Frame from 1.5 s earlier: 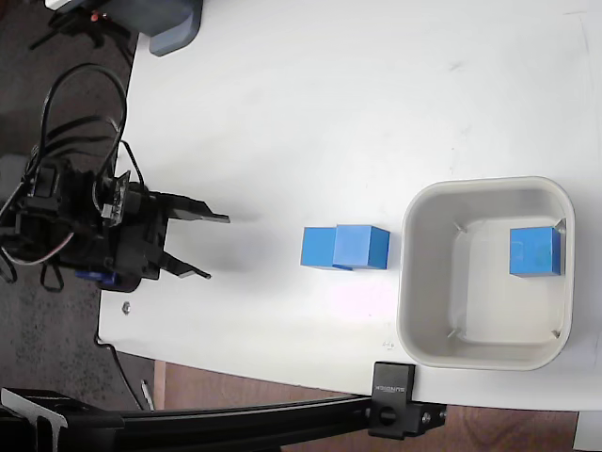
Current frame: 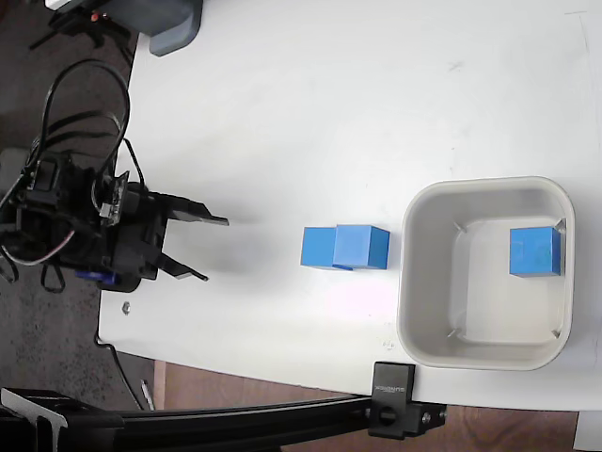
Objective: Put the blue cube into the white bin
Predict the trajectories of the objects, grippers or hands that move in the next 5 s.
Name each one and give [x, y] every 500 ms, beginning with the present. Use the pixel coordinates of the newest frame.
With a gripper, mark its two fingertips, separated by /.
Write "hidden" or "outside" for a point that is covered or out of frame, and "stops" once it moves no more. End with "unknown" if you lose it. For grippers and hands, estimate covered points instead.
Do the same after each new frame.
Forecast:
blue cube: [326, 248] [326, 248] [326, 248] [326, 248] [326, 248] [326, 248] [314, 245] [295, 239] [357, 247] [428, 259] [458, 274]
black gripper: [229, 222]/[207, 279] [237, 226]/[216, 289] [306, 215]/[294, 282] [327, 214]/[315, 279] [337, 216]/[326, 278] [337, 222]/[331, 273] [325, 222]/[320, 268] [305, 216]/[299, 264] [367, 221]/[363, 275] [431, 227]/[427, 289] [423, 225]/[414, 297]

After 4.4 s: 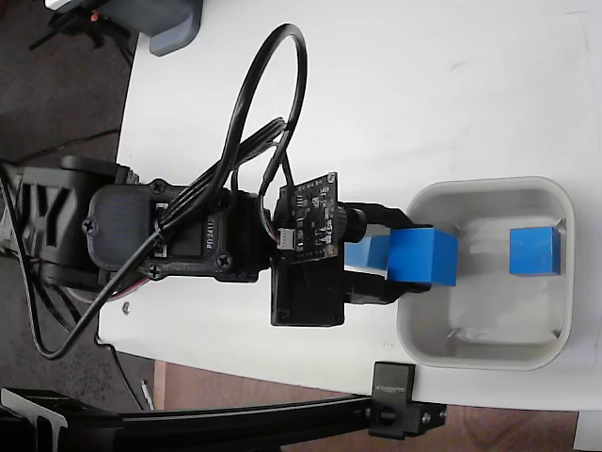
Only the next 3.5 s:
blue cube: [422, 256] [452, 271] [476, 283] stops
black gripper: [433, 228]/[430, 287] [424, 225]/[416, 296] [388, 219]/[375, 299] [277, 199]/[262, 267] [217, 211]/[197, 272] [227, 227]/[204, 282] stops

